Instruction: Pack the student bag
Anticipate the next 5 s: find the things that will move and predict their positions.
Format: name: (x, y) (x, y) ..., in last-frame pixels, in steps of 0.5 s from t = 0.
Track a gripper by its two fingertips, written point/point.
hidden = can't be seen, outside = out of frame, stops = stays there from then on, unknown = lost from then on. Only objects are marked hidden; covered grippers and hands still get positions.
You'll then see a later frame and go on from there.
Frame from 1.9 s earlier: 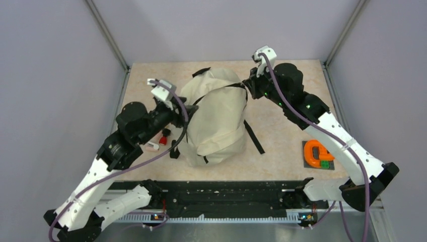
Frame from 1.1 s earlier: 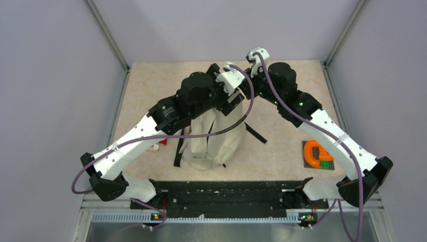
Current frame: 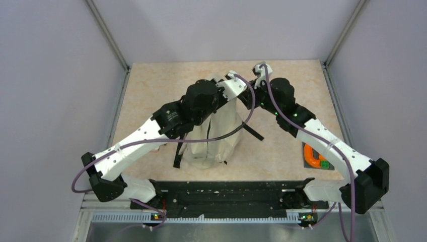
cream backpack with black straps: (211, 125) (209, 127) (202, 128) (203, 128) (205, 128) (206, 130) (208, 132) stops
robot's left gripper: (219, 89)/(219, 89) (214, 90)/(214, 90) (202, 86)/(202, 86) (214, 88)/(214, 88) (220, 97)/(220, 97) (213, 86)/(220, 100) (225, 84)/(234, 102) (225, 97)/(225, 97) stops
robot's right gripper: (239, 95)/(239, 94) (237, 90)/(237, 90) (238, 114)/(239, 114) (238, 111)/(248, 100) (235, 120)/(243, 104) (233, 117)/(234, 117) (235, 114)/(235, 114) (237, 113)/(247, 104) (237, 107)/(242, 101) (236, 107)/(239, 104) (234, 106)/(235, 105)

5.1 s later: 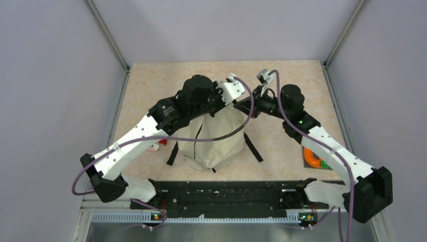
cream backpack with black straps: (211, 132) (211, 132) (210, 132) (209, 132) (209, 132) (209, 132) (208, 132) (206, 132) (206, 132) (203, 133) (219, 121)
robot's left gripper: (224, 98)/(224, 98) (226, 98)/(226, 98) (225, 99)/(225, 99) (222, 99)/(222, 99) (222, 99)/(222, 99) (222, 99)/(222, 99) (222, 98)/(222, 98) (221, 97)/(221, 97) (223, 98)/(223, 98) (226, 104)/(226, 104) (240, 83)/(240, 83)
robot's right gripper: (235, 104)/(235, 104) (239, 104)/(240, 103) (242, 107)/(244, 106) (239, 109)/(242, 107) (236, 108)/(240, 105) (237, 106)/(238, 105) (240, 102)/(240, 102) (243, 120)/(243, 120) (241, 117)/(254, 108) (230, 114)/(235, 97) (240, 98)/(240, 98)

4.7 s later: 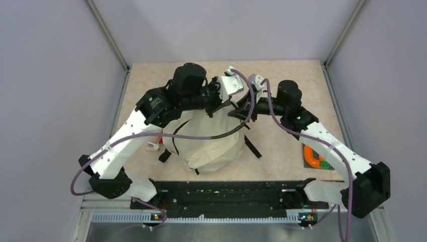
cream backpack with black straps: (204, 131) (231, 113) (238, 120) (239, 117) (241, 116) (255, 115) (243, 115) (237, 120) (234, 125) stops
robot's left gripper: (230, 102)/(230, 102) (249, 76)/(249, 78) (245, 82)/(257, 100) (199, 111)/(218, 123) (214, 126)/(225, 132) (230, 128)/(230, 128) (217, 116)/(217, 116) (205, 124)/(205, 124) (213, 146)/(220, 146) (206, 142)/(215, 144) (216, 139)/(225, 143)
robot's right gripper: (228, 113)/(229, 109) (250, 93)/(250, 92) (257, 103)/(258, 103) (258, 102)/(259, 102) (259, 101)/(259, 101) (275, 91)/(275, 91) (249, 87)/(251, 86) (241, 90)/(257, 86) (234, 121)/(246, 112) (232, 138)/(241, 129) (232, 137)/(239, 132)

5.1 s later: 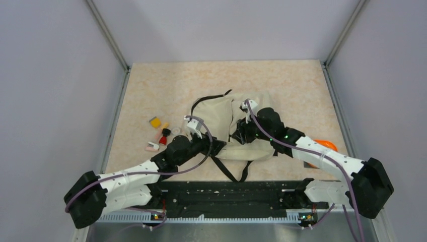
robot's left gripper: (217, 139)/(226, 143) (220, 137)/(228, 140) (223, 137)/(230, 139) (225, 139)/(229, 140) (226, 139)/(228, 140) (227, 140)/(227, 140) (227, 137)/(227, 137) (225, 139)/(225, 139) (224, 139)/(224, 139) (216, 126)/(226, 127) (215, 124)/(224, 123)
robot's right gripper: (232, 135)/(238, 131) (234, 133)/(235, 132) (234, 133)/(234, 133) (232, 135)/(236, 133) (234, 139)/(239, 136) (235, 133)/(235, 133) (233, 119)/(234, 119) (234, 103)/(235, 103) (231, 97)/(233, 96) (235, 90)/(250, 84) (234, 116)/(248, 110)

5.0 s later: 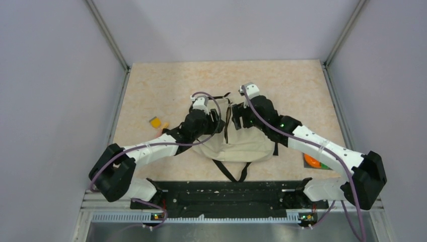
robot's left gripper: (215, 124)/(225, 123) (218, 126)/(226, 125) (219, 132)/(220, 131) (220, 133)/(220, 132) (221, 132)/(221, 132) (222, 132)/(223, 132) (204, 123)/(216, 125) (156, 134)/(169, 129) (154, 142)/(166, 137) (159, 139)/(170, 136) (164, 139)/(174, 135)
robot's right gripper: (233, 118)/(246, 112) (228, 128)/(241, 122) (226, 135)/(239, 129) (224, 131)/(238, 124) (233, 123)/(234, 122) (234, 116)/(235, 115) stops

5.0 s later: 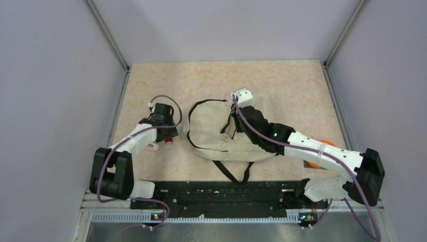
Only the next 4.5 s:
red stamp with black knob: (168, 136) (169, 136) hidden (214, 134) (229, 134) (230, 131) stops
robot's left gripper: (164, 139)/(174, 135) (166, 140)/(172, 138) (167, 130)/(173, 128) (213, 144)/(218, 146) (225, 138)/(230, 139) (232, 125)/(237, 126) (232, 127)/(242, 128) (220, 124)/(231, 128) (171, 124)/(185, 119) (153, 144)/(163, 132)

